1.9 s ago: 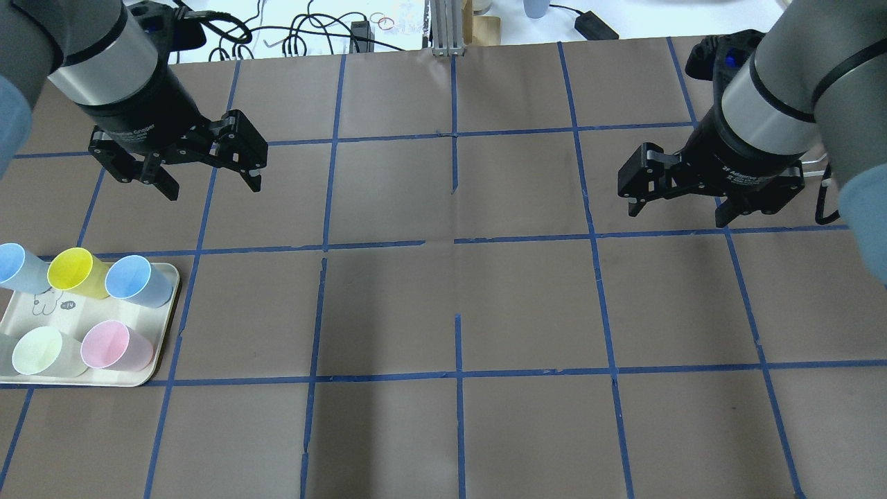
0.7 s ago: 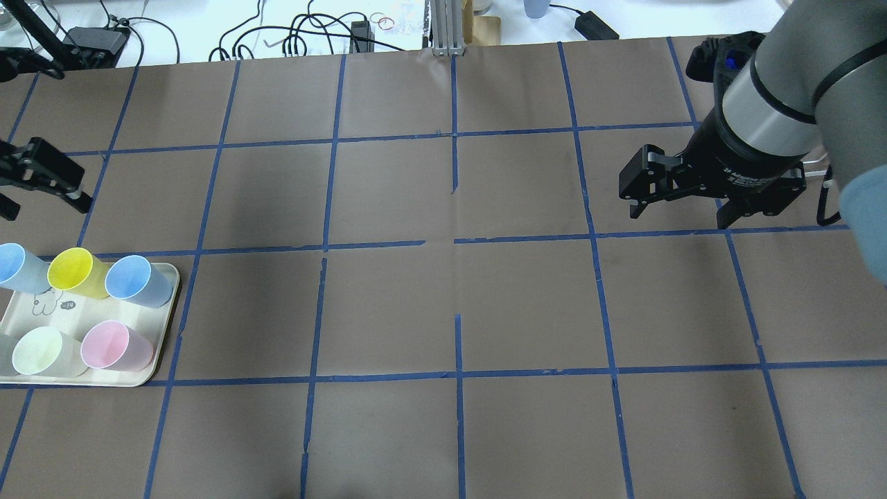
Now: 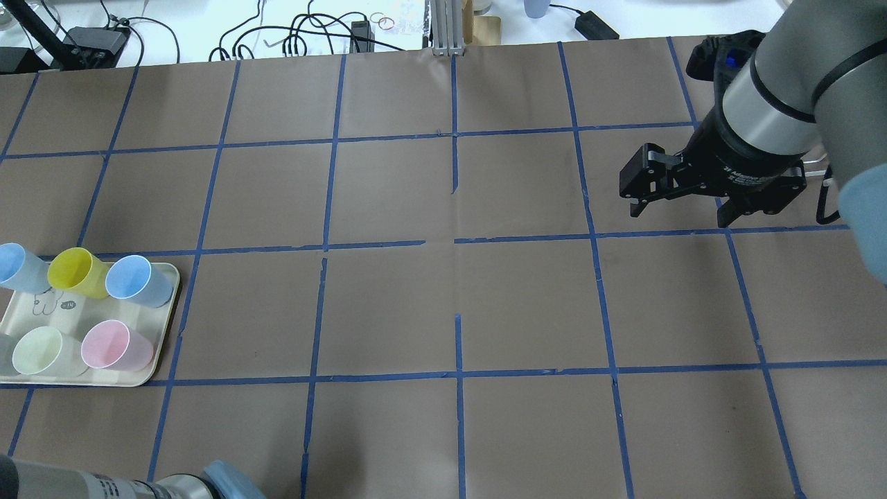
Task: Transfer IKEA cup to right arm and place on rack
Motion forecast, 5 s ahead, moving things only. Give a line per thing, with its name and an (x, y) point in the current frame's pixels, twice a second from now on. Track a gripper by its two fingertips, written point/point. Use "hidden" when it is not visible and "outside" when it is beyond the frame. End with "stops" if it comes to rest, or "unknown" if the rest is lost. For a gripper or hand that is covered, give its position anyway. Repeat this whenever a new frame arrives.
light blue cup: (22, 268) (22, 268) (22, 268) (22, 268) (16, 272) (12, 272) (69, 238) (147, 193) (237, 159) (360, 154) (431, 145)
robot's left gripper: outside outside outside outside outside outside outside (47, 183)/(48, 183) (226, 167)/(227, 166) (350, 174)/(351, 172) (426, 174)/(427, 172)
robot's right gripper: (638, 210)/(717, 220) (639, 209)/(718, 219) (639, 210)/(718, 220) (638, 210)/(717, 220) (637, 208)/(716, 218) (637, 208)/(716, 218) (636, 208)/(715, 218) (603, 204)/(677, 220) (530, 187)/(594, 216) (474, 142)/(522, 192) (473, 120)/(499, 182)

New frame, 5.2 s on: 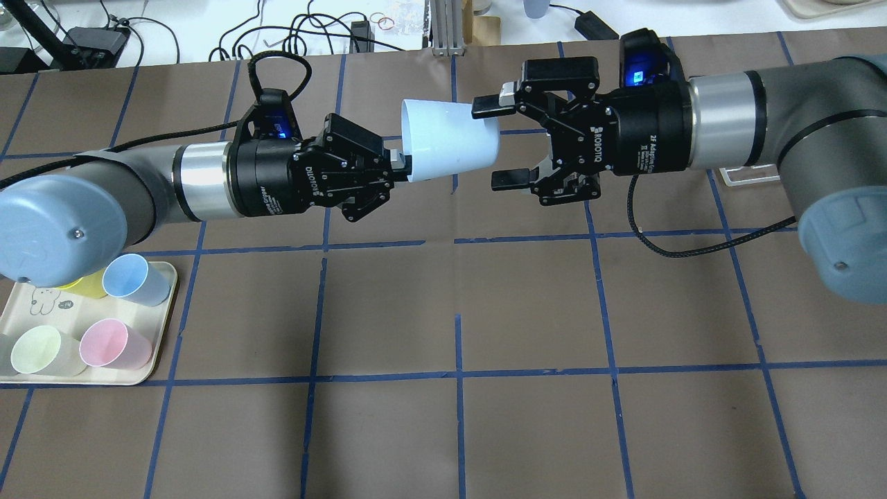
light blue cup: (449, 139) (444, 134) (449, 138) (456, 144) (456, 144) (456, 144) (456, 144) (471, 137) (511, 116) (556, 106) (629, 142)
robot's left gripper: (434, 168)/(434, 165) (434, 164)/(434, 161) (441, 170)/(441, 167) (446, 174)/(446, 172) (447, 174)/(446, 172) (447, 174)/(447, 172) (447, 174)/(447, 172) (448, 188)/(441, 156) (430, 190)/(415, 119) (411, 213)/(419, 147) (357, 230)/(391, 189)
robot's right gripper: (474, 112)/(492, 179) (501, 92)/(507, 168) (497, 87)/(497, 167) (481, 94)/(484, 173) (478, 97)/(481, 174) (469, 107)/(473, 175) (464, 114)/(468, 172) (467, 110)/(470, 169) (499, 79)/(498, 140) (561, 72)/(565, 129) (624, 113)/(649, 152)

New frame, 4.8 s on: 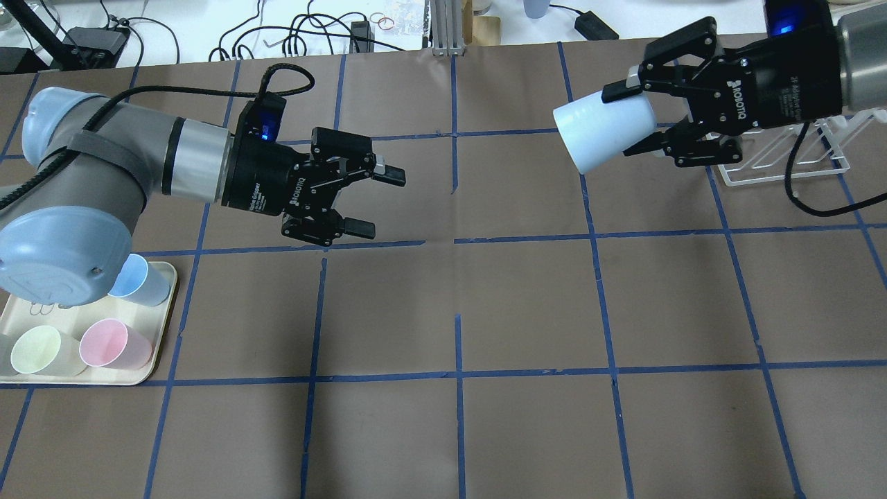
light blue cup: (604, 130) (677, 165) (752, 155) (800, 130) (810, 110) (812, 103) (810, 111) (812, 122) (806, 131) (798, 140) (791, 147)
robot's left gripper: (380, 229)/(407, 179) (302, 212)/(350, 185) (224, 170)/(291, 160) (188, 155)/(263, 149) (187, 154)/(260, 150) (188, 155)/(261, 152) (186, 152)/(259, 149) (184, 158)/(258, 155) stops
robot's right gripper: (601, 97)/(619, 144) (668, 148)/(705, 165) (744, 147)/(786, 143) (799, 118)/(839, 109) (813, 98)/(851, 85) (806, 100)/(844, 87) (802, 106)/(838, 94) (808, 117)/(843, 106) (801, 126)/(835, 116) (792, 137)/(825, 128) (786, 144)/(817, 136)

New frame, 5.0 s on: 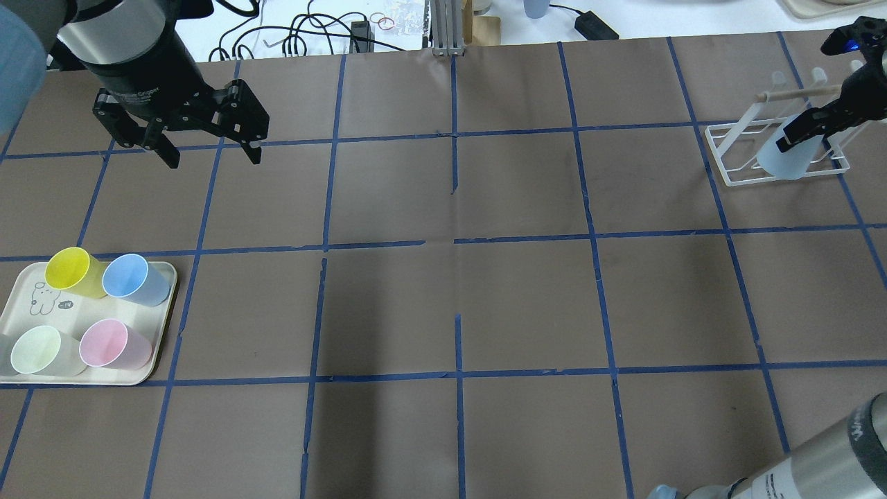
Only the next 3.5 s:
robot's right gripper: (786, 143)/(818, 135) (784, 146)/(820, 137) (792, 141)/(840, 131) (794, 133)/(855, 133) (708, 157)/(782, 162) (623, 182)/(701, 185) (622, 209)/(702, 211) (635, 209)/(716, 214)

